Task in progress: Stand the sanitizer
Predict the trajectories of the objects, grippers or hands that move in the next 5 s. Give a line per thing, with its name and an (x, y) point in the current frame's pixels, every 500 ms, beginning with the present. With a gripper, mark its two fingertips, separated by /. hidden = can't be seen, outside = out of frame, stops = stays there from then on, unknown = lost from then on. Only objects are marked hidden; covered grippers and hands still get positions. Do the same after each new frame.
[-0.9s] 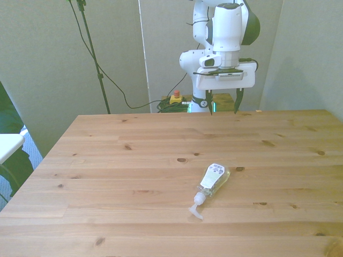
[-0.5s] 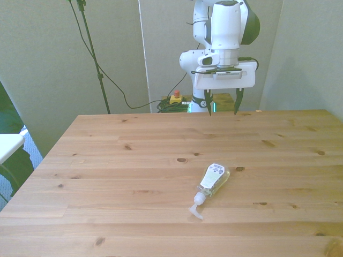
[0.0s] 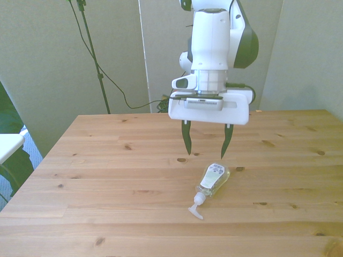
clear pump sanitizer bottle: (211, 186) (211, 186) (211, 186) (211, 186) (209, 185) (207, 185) (215, 184) (217, 173) (206, 177) (203, 192) (203, 191)
robot gripper: (189, 155)/(221, 159) (184, 190)/(217, 199) (178, 200)/(211, 211) (175, 205)/(203, 215) (179, 207)/(196, 213) (185, 206)/(193, 209) (198, 192)/(204, 195) (203, 163)/(209, 165) (194, 156)/(200, 158) (192, 168)/(198, 171) (193, 169)/(202, 172)

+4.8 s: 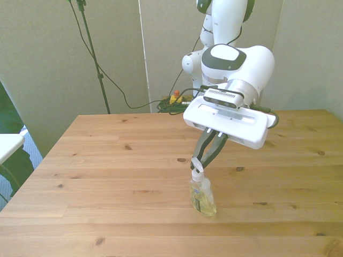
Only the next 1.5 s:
robot gripper: (192, 169)/(198, 172) (197, 167)/(213, 174) (202, 165)/(228, 176) (205, 164)/(237, 177)

